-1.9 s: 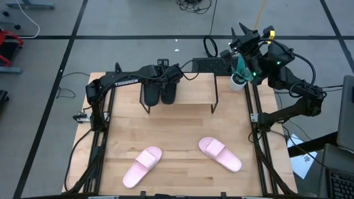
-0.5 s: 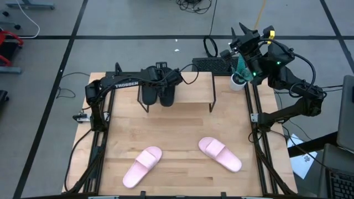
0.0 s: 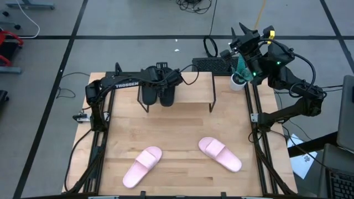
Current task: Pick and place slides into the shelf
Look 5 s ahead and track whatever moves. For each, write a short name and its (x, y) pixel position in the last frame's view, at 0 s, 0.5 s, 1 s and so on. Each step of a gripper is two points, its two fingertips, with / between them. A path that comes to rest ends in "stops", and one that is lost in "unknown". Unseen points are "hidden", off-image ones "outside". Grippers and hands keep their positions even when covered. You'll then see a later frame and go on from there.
robot's left gripper: (164, 76)/(165, 79) (165, 76)/(165, 79) (165, 76)/(165, 79) (165, 76)/(165, 79) (165, 76)/(165, 79) (165, 72)/(165, 81) (165, 72)/(165, 81) (165, 72)/(165, 81) (166, 72)/(166, 81) (168, 74)/(168, 83) (172, 75)/(173, 85)

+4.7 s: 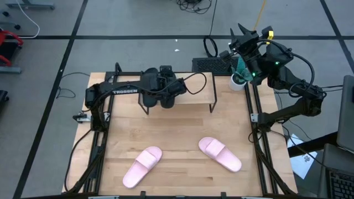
pink slide sandal: (142, 167) (142, 167) (142, 167) (142, 167) (142, 167) (142, 167) (142, 167) (142, 167) (143, 167) (159, 157) (177, 130)
robot's left gripper: (170, 73)/(170, 83) (169, 78)/(170, 89) (162, 99)/(164, 110) (159, 124)/(163, 135) (152, 152)/(154, 164) (149, 165)/(146, 174) (145, 156)/(142, 164) (146, 153)/(143, 161) (145, 158)/(145, 159) (157, 150)/(157, 150) (174, 116)/(174, 116)
robot's right gripper: (231, 29)/(238, 25) (231, 29)/(238, 25) (228, 33)/(234, 29) (217, 66)/(221, 60) (219, 90)/(222, 83) (218, 97)/(221, 90) (214, 100)/(217, 93) (214, 100)/(217, 93) (214, 100)/(217, 93) (214, 100)/(217, 93) (231, 74)/(236, 69)

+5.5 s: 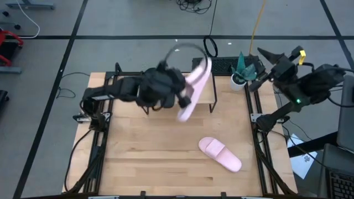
pink slide sandal: (194, 90) (191, 75) (189, 61) (187, 52) (187, 52) (185, 51) (188, 58) (191, 72) (187, 83) (184, 94) (182, 105)
robot's left gripper: (190, 77)/(190, 77) (175, 31)/(175, 31) (178, 43)/(178, 43) (183, 45)/(183, 45) (182, 47)/(182, 47) (180, 46)/(180, 46) (186, 52)/(186, 52) (190, 65)/(190, 65) (188, 78)/(188, 78) (186, 93)/(186, 93) (186, 103)/(186, 103)
robot's right gripper: (251, 55)/(257, 49) (250, 48)/(257, 43) (242, 48)/(249, 44) (243, 48)/(250, 43) (243, 48)/(250, 43) (234, 59)/(240, 54) (228, 67)/(232, 61) (235, 69)/(237, 63) (221, 78)/(222, 73) (208, 88)/(207, 84) (199, 98)/(198, 95)

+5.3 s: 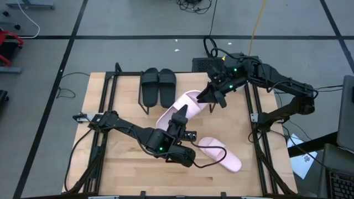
pink slide sandal: (180, 112) (179, 112) (178, 112) (179, 112) (183, 107) (188, 97) (194, 88) (196, 89) (198, 90) (200, 92) (202, 98)
robot's left gripper: (186, 105)/(186, 105) (186, 104)/(186, 104) (186, 105)/(186, 105) (186, 106)/(186, 107) (186, 114)/(185, 115) (182, 117)/(181, 117) (169, 102)/(169, 103) (162, 74)/(163, 75) (162, 67)/(164, 68) (169, 87)/(170, 89) (181, 103)/(182, 104)
robot's right gripper: (197, 102)/(196, 99) (197, 108)/(197, 105) (192, 111)/(191, 108) (192, 109)/(192, 109) (193, 102)/(193, 102) (199, 93)/(199, 93) (204, 85)/(204, 85) (212, 70)/(212, 70) (214, 76)/(214, 76) (212, 89)/(212, 89) (212, 97)/(212, 97)

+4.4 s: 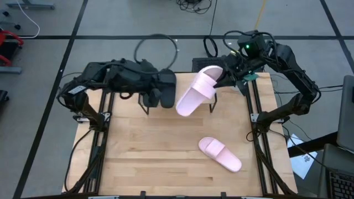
pink slide sandal: (200, 91) (202, 96) (204, 102) (205, 102) (204, 102) (201, 99) (202, 100) stops
robot's left gripper: (167, 84)/(168, 85) (178, 100)/(179, 101) (184, 105)/(185, 106) (187, 105)/(187, 105) (191, 100)/(192, 101) (192, 105)/(192, 105) (180, 109)/(181, 110) (179, 111)/(181, 111) (182, 114)/(183, 114) (182, 114)/(184, 115) (182, 111)/(185, 112)
robot's right gripper: (213, 86)/(213, 86) (211, 95)/(211, 95) (218, 98)/(218, 98) (220, 98)/(220, 98) (218, 98)/(218, 98) (215, 95)/(215, 95) (216, 96)/(216, 96) stops

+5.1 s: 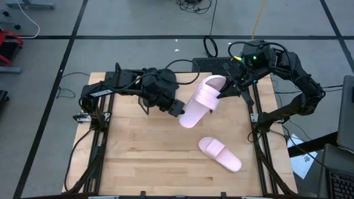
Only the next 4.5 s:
pink slide sandal: (202, 101) (203, 102) (206, 106) (207, 108) (205, 105) stops
robot's left gripper: (182, 111)/(185, 112) (180, 112)/(184, 113) (182, 116)/(189, 118) (184, 120)/(190, 124) (182, 121)/(187, 126) (179, 118)/(185, 123) (184, 115)/(189, 119) (186, 121)/(189, 124) (187, 124)/(188, 125) (187, 125)/(188, 126)

